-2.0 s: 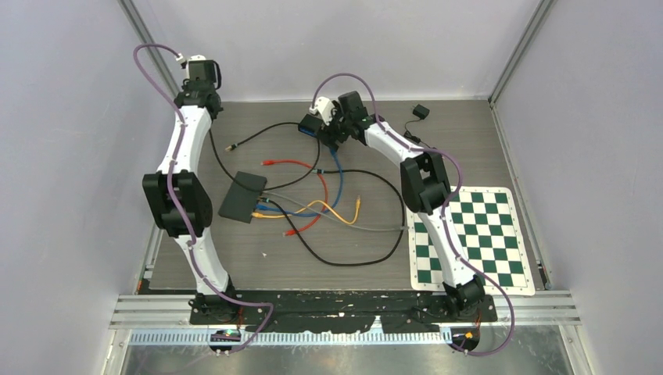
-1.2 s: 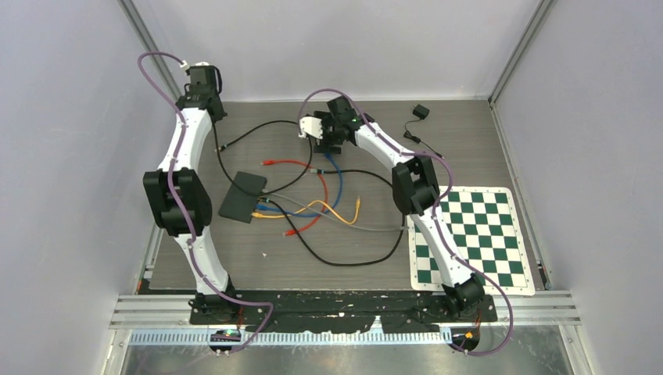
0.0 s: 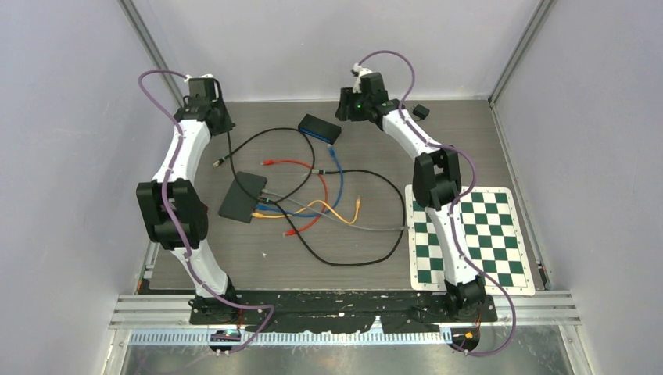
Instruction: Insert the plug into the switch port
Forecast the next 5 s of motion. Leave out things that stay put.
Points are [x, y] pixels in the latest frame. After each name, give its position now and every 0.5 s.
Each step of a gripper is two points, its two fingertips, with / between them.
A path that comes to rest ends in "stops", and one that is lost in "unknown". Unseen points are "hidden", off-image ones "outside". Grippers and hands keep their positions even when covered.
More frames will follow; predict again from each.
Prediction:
small black and blue network switch: [319, 128] [319, 128] [319, 130] [328, 135] [339, 141] [338, 141] [337, 144] [331, 150] stops
black network cable: [269, 163] [269, 167] [279, 171] [283, 174] [285, 182] [286, 188] [286, 194] stops
robot's left gripper: [226, 128]/[228, 127] [236, 132]/[237, 131] [273, 143]/[274, 143] [282, 145]/[283, 144] [309, 151]/[310, 151] [305, 160]/[306, 161] [304, 169]/[305, 169] [302, 170]/[304, 170] [309, 151]/[310, 152] [291, 170]/[292, 170] [290, 168]/[292, 168]
robot's right gripper: [337, 116]/[350, 115] [326, 113]/[338, 118] [327, 128]/[338, 130] [341, 135]/[346, 135] [355, 145]/[361, 142] [340, 130]/[355, 128] [329, 135]/[341, 134] [328, 148]/[335, 145] [324, 151]/[336, 144] [322, 158]/[337, 142] [324, 157]/[339, 141]

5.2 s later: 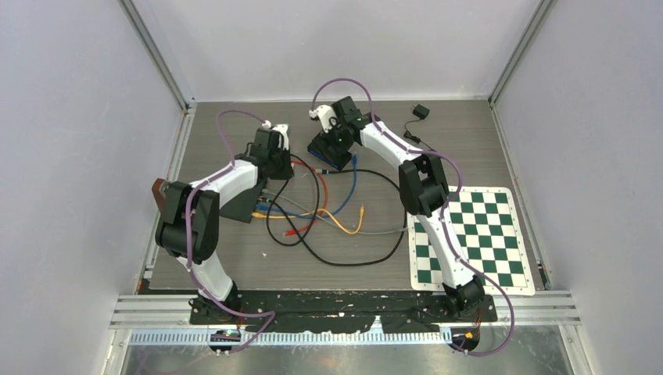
small black and blue network switch: [329, 152] [329, 152] [334, 147] [333, 149] [332, 155] [333, 159] [334, 161] [340, 172] [348, 183] [353, 187] [355, 191]
robot's left gripper: [290, 173]/[292, 173] [291, 170]/[293, 170] [301, 153]/[302, 153] [303, 158]/[304, 159] [303, 162]/[305, 163] [304, 162]/[305, 163] [303, 164]/[304, 165] [300, 169]/[301, 169] [316, 172]/[317, 172] [323, 188]/[324, 188] [323, 195]/[324, 196]
robot's right gripper: [326, 161]/[340, 145] [330, 163]/[341, 151] [338, 154]/[351, 142] [330, 162]/[343, 150] [330, 170]/[342, 158] [331, 170]/[344, 159] [331, 172]/[343, 160] [344, 189]/[359, 179] [342, 197]/[358, 188] [351, 197]/[366, 189] [351, 198]/[369, 188]

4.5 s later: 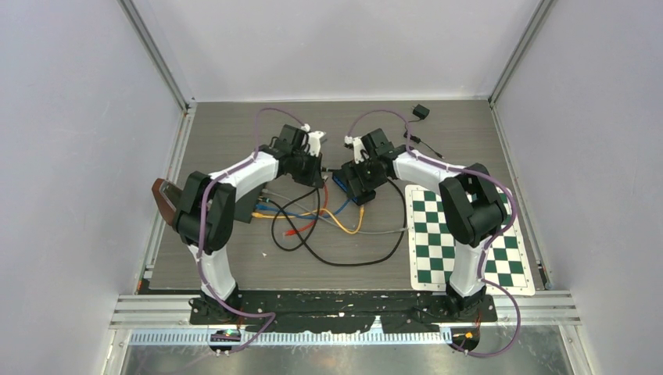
robot's left gripper: [321, 185]/[322, 185] [323, 196]/[324, 197] [326, 195]/[328, 196] [327, 194]/[329, 195] [328, 194]/[330, 195] stops
robot's right gripper: [350, 196]/[366, 188] [351, 200]/[369, 188] [355, 177]/[368, 172] [349, 178]/[358, 175] [348, 181]/[356, 179] [347, 183]/[355, 180] [347, 182]/[353, 180] [348, 180]/[355, 179] stops

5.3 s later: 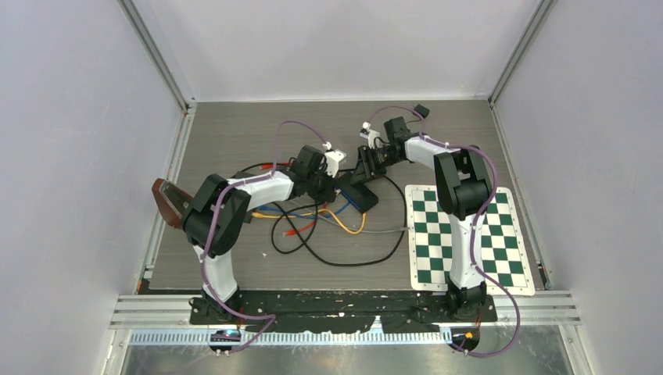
robot's left gripper: [332, 197]/[333, 198] [332, 195]/[333, 196] [332, 195]/[333, 196] [331, 195]/[332, 196] [331, 195]/[332, 196] [331, 195]/[332, 196] [333, 196]/[335, 197] [334, 192]/[340, 195] [329, 192]/[340, 198] [289, 146]/[320, 159] [282, 169]/[310, 180]
robot's right gripper: [351, 183]/[357, 183] [351, 182]/[357, 181] [351, 179]/[353, 179] [348, 180]/[350, 179] [348, 180]/[349, 180] [347, 181]/[349, 181] [345, 179]/[348, 179] [347, 170]/[352, 171] [352, 173]/[359, 174] [385, 136]/[399, 132] [419, 144]/[433, 140]

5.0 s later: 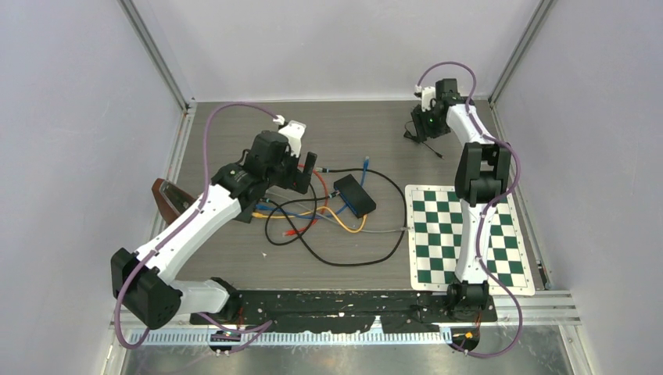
black power adapter with thin cord: [418, 122] [415, 123] [411, 125] [408, 127] [407, 127] [407, 127] [407, 127] [409, 127] [416, 126] [416, 129] [406, 131]
robot's left gripper: [281, 168]/[310, 178] [283, 178]/[310, 187] [295, 182]/[320, 189] [286, 175]/[312, 182] [264, 178]/[292, 185] [240, 180]/[271, 186] [240, 178]/[272, 185] [240, 178]/[272, 185] [238, 177]/[270, 184] stops
robot's right gripper: [417, 142]/[431, 137] [421, 149]/[425, 149] [393, 153]/[395, 155] [390, 134]/[401, 136] [395, 141]/[399, 123] [400, 156]/[394, 140] [387, 162]/[378, 148] [391, 160]/[382, 146] [400, 162]/[390, 148] [398, 162]/[389, 150] [383, 163]/[382, 161]

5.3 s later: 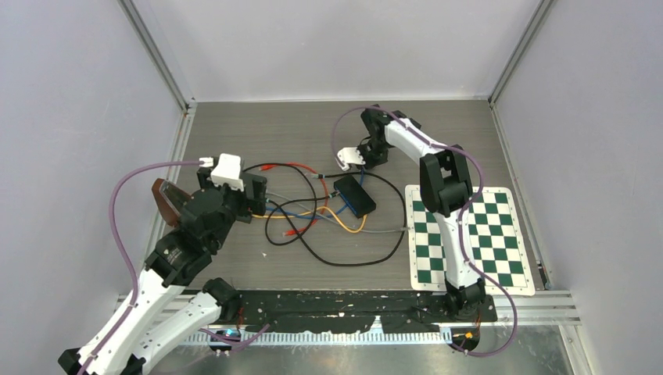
black power adapter with thin cord: [401, 133] [406, 132] [414, 144] [411, 163] [404, 174] [399, 193] [394, 213] [389, 219] [390, 222] stops
robot's left gripper: [232, 178]/[266, 184] [252, 187]/[280, 189] [296, 188]/[319, 188] [314, 182]/[335, 180] [317, 178]/[338, 175] [316, 175]/[337, 173] [315, 180]/[335, 178] [322, 170]/[341, 169] [328, 177]/[345, 177] [334, 179]/[348, 180] [338, 179]/[350, 180]
robot's right gripper: [372, 167]/[371, 166] [382, 168]/[382, 168] [388, 164]/[389, 164] [386, 187]/[386, 186] [390, 154]/[391, 154] [402, 166]/[402, 166] [373, 226]/[374, 226] [371, 230]/[371, 230] [371, 226]/[371, 226] stops

